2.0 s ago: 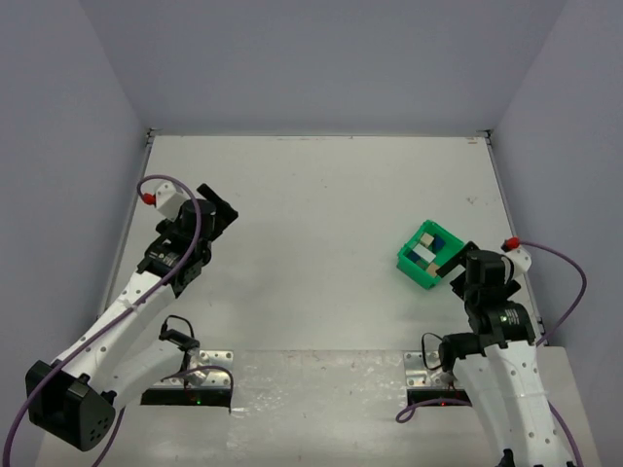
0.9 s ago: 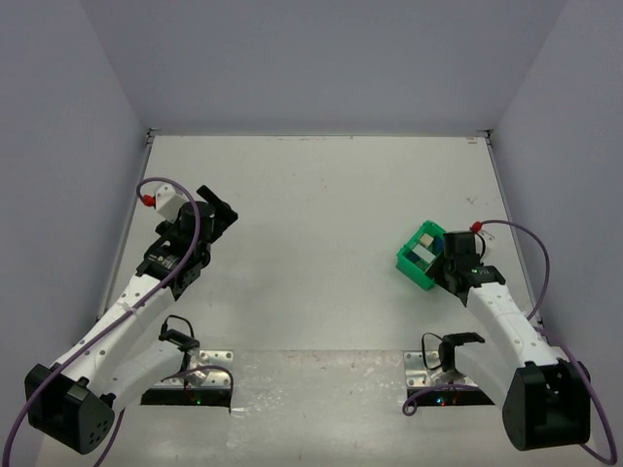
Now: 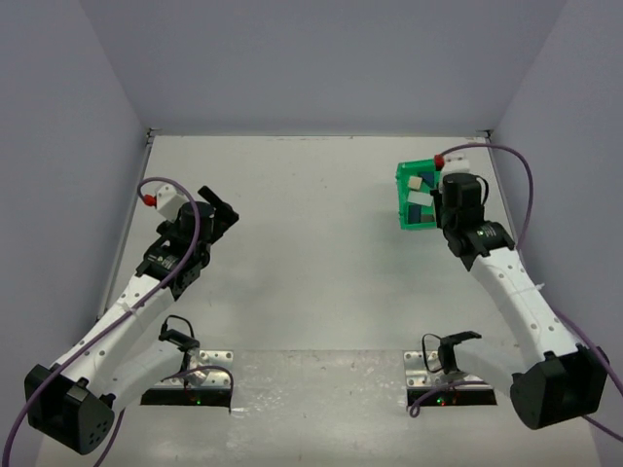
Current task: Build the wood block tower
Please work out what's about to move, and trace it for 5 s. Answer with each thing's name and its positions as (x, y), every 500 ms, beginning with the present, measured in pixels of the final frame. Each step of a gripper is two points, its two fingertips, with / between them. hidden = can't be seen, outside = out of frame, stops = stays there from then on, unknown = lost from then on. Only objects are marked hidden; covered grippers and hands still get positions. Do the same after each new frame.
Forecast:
green plastic bin: (424, 195) (408, 206) (411, 204) (402, 206) (396, 212) (396, 206) (422, 155) (455, 164) (464, 186) stops
white rectangular block: (420, 198) hidden hidden hidden hidden hidden (357, 257) stops
blue rectangular block: (414, 212) hidden hidden hidden hidden hidden (358, 238) stops
blue triangular block: (427, 178) hidden hidden hidden hidden hidden (349, 232) stops
light wood cube: (415, 182) hidden hidden hidden hidden (343, 213) stops
dark brown cube: (427, 218) hidden hidden hidden hidden (321, 195) stops
robot's left gripper: (199, 227)/(228, 207) (194, 229)/(222, 207) (192, 231)/(221, 209) (192, 231)/(220, 209) (193, 231)/(221, 209) (195, 231)/(224, 210) (196, 230)/(225, 209) (197, 230)/(225, 209) (197, 229)/(226, 208) (202, 228)/(231, 208) (212, 217)/(241, 201)
robot's right gripper: (448, 208)/(450, 207) (419, 193)/(420, 192) (419, 195)/(420, 193) (402, 202)/(402, 201) (387, 213)/(386, 212) (388, 209)/(388, 208) (432, 155)/(433, 154) (491, 174)/(492, 175) (477, 194)/(483, 197) (457, 167)/(486, 181) (359, 232)/(391, 229)

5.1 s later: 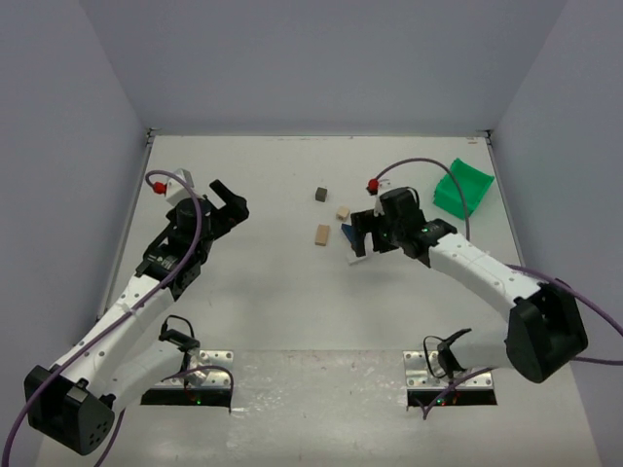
white rectangular block: (357, 257) (357, 257) (357, 257) hidden hidden hidden (327, 295) stops
tan rectangular block: (322, 234) (322, 234) (322, 234) (322, 234) (322, 234) (322, 234) (322, 234) (322, 234) (322, 234) (321, 228) (320, 222)
robot's left gripper: (213, 215)/(242, 200) (218, 216)/(248, 202) (218, 216)/(248, 202) (217, 216)/(248, 202) (221, 219)/(252, 205) stops
robot's right gripper: (353, 244)/(384, 239) (348, 271)/(376, 259) (342, 260)/(364, 250) (345, 269)/(359, 259) (326, 305)/(331, 289) (320, 310)/(326, 283) (311, 280)/(332, 254) (308, 243)/(340, 238) (315, 235)/(335, 235) (318, 231)/(325, 229) (321, 216)/(323, 209)

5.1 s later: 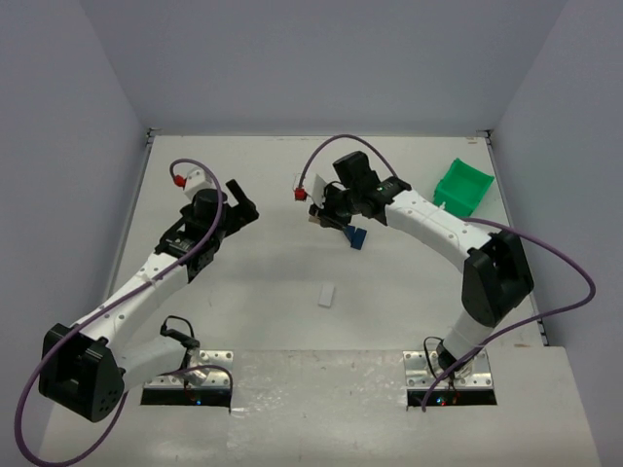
tan rectangular block: (320, 221) (321, 227) (322, 255) (328, 292) (324, 290) (327, 293) (326, 294) (326, 294) (327, 294) (327, 293) hidden
robot's left gripper: (221, 218)/(252, 205) (223, 215)/(254, 201) (231, 202)/(262, 190) (235, 207)/(266, 197) (236, 206)/(267, 197) (236, 207)/(267, 197) (238, 207)/(268, 197) stops
robot's right gripper: (323, 222)/(325, 215) (328, 240)/(331, 234) (325, 251)/(328, 245) (331, 294)/(334, 288) (324, 292)/(327, 285) (328, 298)/(331, 292) (326, 297)/(329, 291) (326, 298)/(328, 292) (327, 299)/(329, 292) (327, 300)/(330, 290) (327, 302)/(332, 287)

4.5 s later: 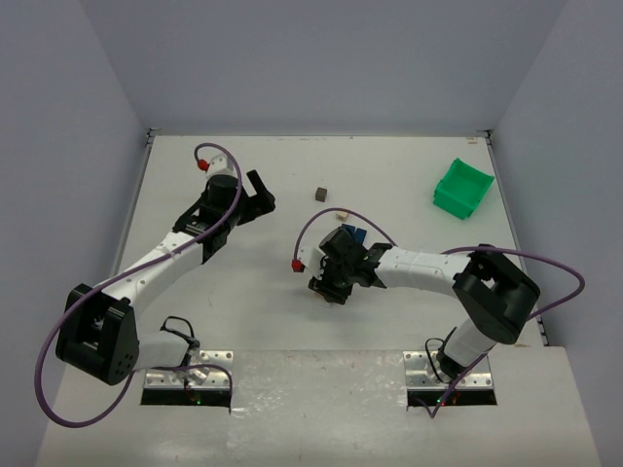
blue rectangular block: (358, 238) (358, 238) (358, 238) hidden hidden (358, 238) (358, 238) (361, 239) (366, 239) stops
robot's right gripper: (327, 300)/(330, 290) (327, 302)/(332, 287) (328, 301)/(334, 285) (329, 300)/(335, 284) (320, 282)/(341, 255) (359, 245)/(393, 245) (351, 245)/(383, 248) (352, 240)/(382, 245) (361, 239)/(386, 243) (368, 239)/(377, 240) (371, 239)/(379, 239)

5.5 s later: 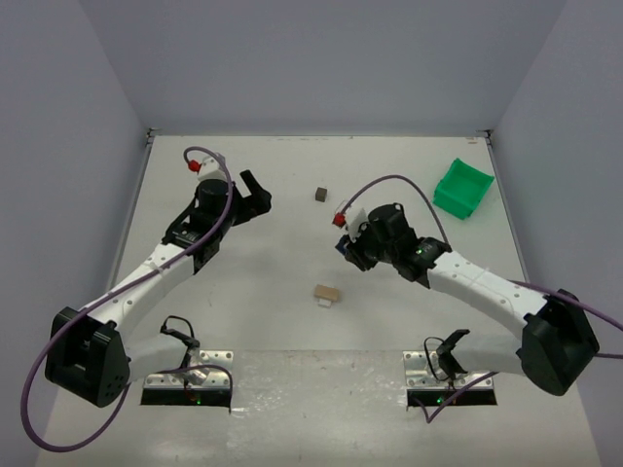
blue rectangular block: (347, 248) (329, 284) (327, 289) stops
robot's right gripper: (346, 257)/(351, 251) (326, 296)/(329, 288) (328, 294)/(330, 286) (326, 293)/(328, 285) (327, 293)/(329, 286) (329, 294)/(331, 287) (328, 296)/(331, 289) (328, 297)/(331, 288) (327, 301)/(333, 283) (324, 302)/(331, 281) (323, 301)/(332, 274)

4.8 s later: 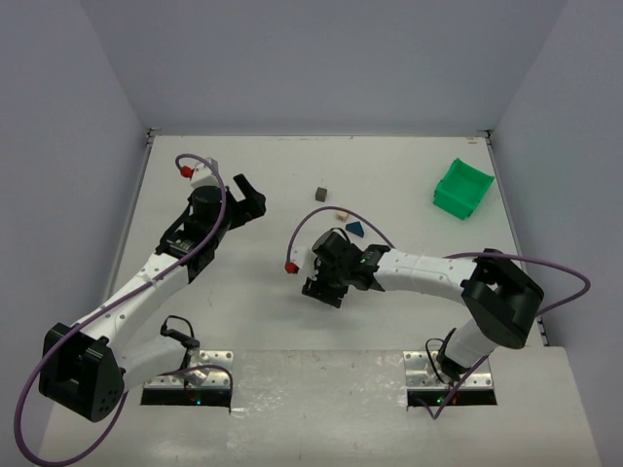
robot's right gripper: (322, 300)/(329, 279) (327, 304)/(338, 273) (334, 299)/(347, 269) (334, 298)/(347, 268) (331, 284)/(350, 255) (336, 226)/(367, 214) (330, 217)/(350, 196) (336, 222)/(349, 207) (339, 219)/(344, 214) (338, 222)/(342, 217) (320, 272)/(324, 264)

